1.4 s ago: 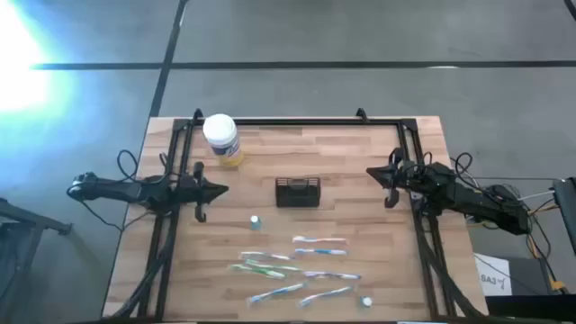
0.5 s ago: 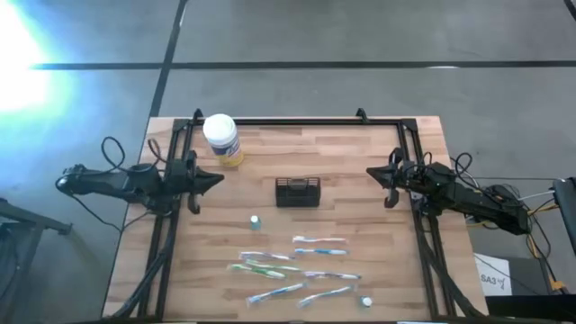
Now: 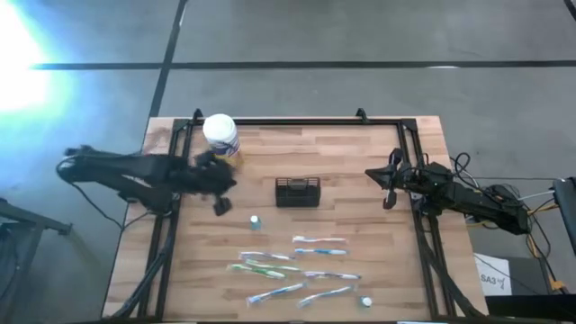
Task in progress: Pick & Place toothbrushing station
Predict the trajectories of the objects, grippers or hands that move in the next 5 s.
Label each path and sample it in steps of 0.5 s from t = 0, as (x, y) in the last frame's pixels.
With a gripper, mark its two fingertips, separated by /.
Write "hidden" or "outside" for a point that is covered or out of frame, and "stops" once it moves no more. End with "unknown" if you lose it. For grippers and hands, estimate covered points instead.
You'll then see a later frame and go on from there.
robot's left gripper: (237, 183)/(237, 184) (252, 198)/(254, 206) (251, 203)/(254, 216) (252, 212)/(254, 224) (251, 213)/(255, 225) (254, 212)/(258, 223) (255, 212)/(259, 223) (256, 214)/(258, 222) (256, 215)/(258, 222) (259, 215)/(260, 220) (249, 202)/(249, 209)

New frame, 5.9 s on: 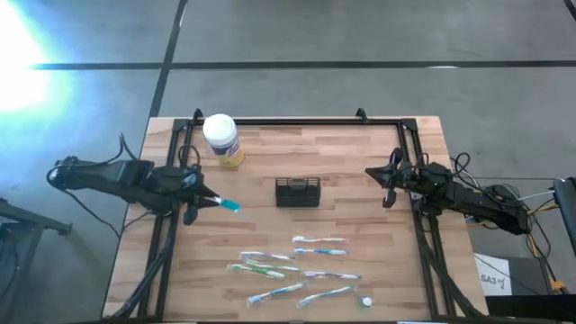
teal toothpaste tube with white cap: (227, 204) (229, 196) (231, 188) (266, 181) (287, 176) hidden hidden hidden hidden hidden hidden
robot's left gripper: (217, 197)/(217, 202) (216, 196)/(216, 201) (227, 183)/(228, 189) (257, 175)/(257, 182) (285, 174)/(284, 181) (291, 180)/(290, 186) (294, 183)/(292, 189) (292, 187)/(291, 193) (294, 190)/(292, 196) stops

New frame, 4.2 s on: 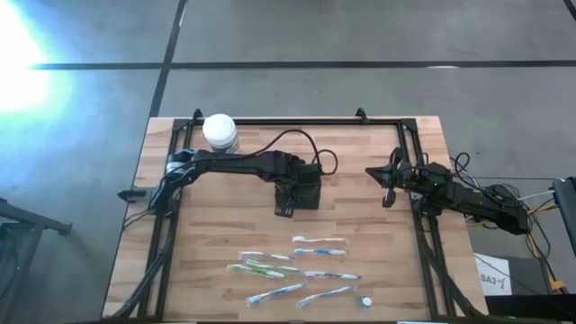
robot's left gripper: (294, 190)/(293, 195) (295, 190)/(294, 196) (296, 189)/(295, 197) (298, 187)/(296, 196) (291, 175)/(289, 186) (268, 189)/(268, 189) (260, 193)/(260, 193) (259, 191)/(259, 191) (268, 193)/(268, 193) (269, 197)/(269, 198) (271, 202)/(271, 202)
robot's right gripper: (365, 170)/(365, 170) (365, 170)/(365, 170) (365, 170)/(365, 170) (365, 170)/(365, 170) (365, 170)/(365, 170) (364, 173)/(364, 172) (358, 177)/(358, 177) (350, 205)/(350, 205) (324, 222)/(324, 221) (309, 215)/(309, 215) (310, 207)/(310, 207)

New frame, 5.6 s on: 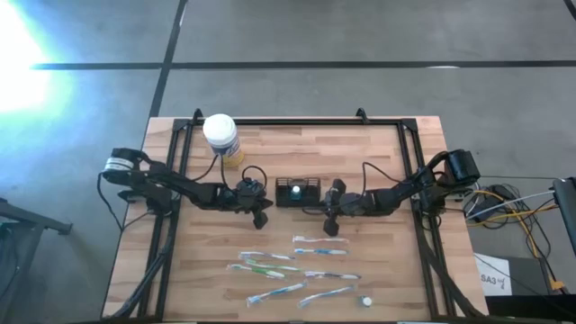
robot's left gripper: (274, 203)/(274, 203) (270, 205)/(270, 205) (277, 198)/(277, 199) (297, 199)/(297, 199) (298, 194)/(298, 194) (296, 189)/(296, 189) (295, 186)/(295, 186) (294, 185)/(294, 185) (281, 178)/(281, 178) (240, 183)/(240, 183) (233, 186)/(233, 186)
robot's right gripper: (313, 205)/(313, 205) (311, 211)/(311, 211) (312, 207)/(312, 207) (322, 198)/(323, 198) (324, 198)/(324, 198) (324, 198)/(324, 198) (324, 198)/(324, 198) (324, 198)/(324, 198) (325, 199)/(325, 199) (329, 208)/(329, 208) (335, 203)/(335, 203)

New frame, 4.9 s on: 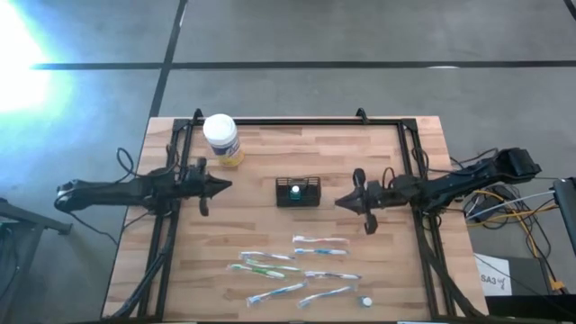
teal toothpaste tube with white cap: (366, 302) (366, 302) (366, 302) hidden (366, 302) (366, 302) (366, 302) (366, 302) hidden hidden (347, 282)
robot's right gripper: (335, 203)/(335, 203) (337, 212)/(337, 212) (349, 238)/(349, 238) (356, 284)/(356, 283) (361, 310)/(367, 302) (362, 312)/(376, 304) (363, 307)/(377, 299) (364, 305)/(378, 298) (364, 305)/(375, 299) (366, 304)/(371, 301) (357, 294)/(361, 290)

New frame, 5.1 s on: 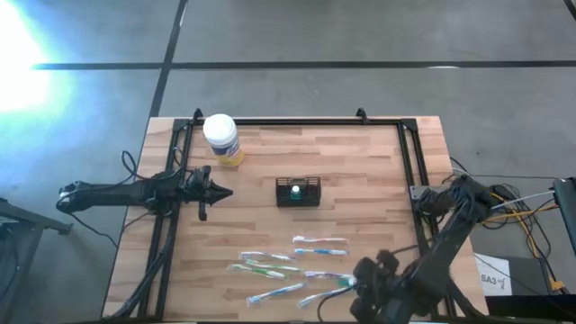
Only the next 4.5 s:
teal toothpaste tube with white cap: (347, 282) (334, 246) (338, 233) (341, 221) (344, 216) (345, 211) hidden hidden hidden hidden
robot's right gripper: (353, 286)/(356, 281) (346, 250)/(347, 244) (351, 232)/(350, 227) (354, 222)/(353, 217) (356, 218)/(355, 213) (355, 217)/(355, 212) (351, 189)/(352, 184) (324, 181)/(324, 176) (307, 183)/(304, 178) (304, 185)/(302, 181)

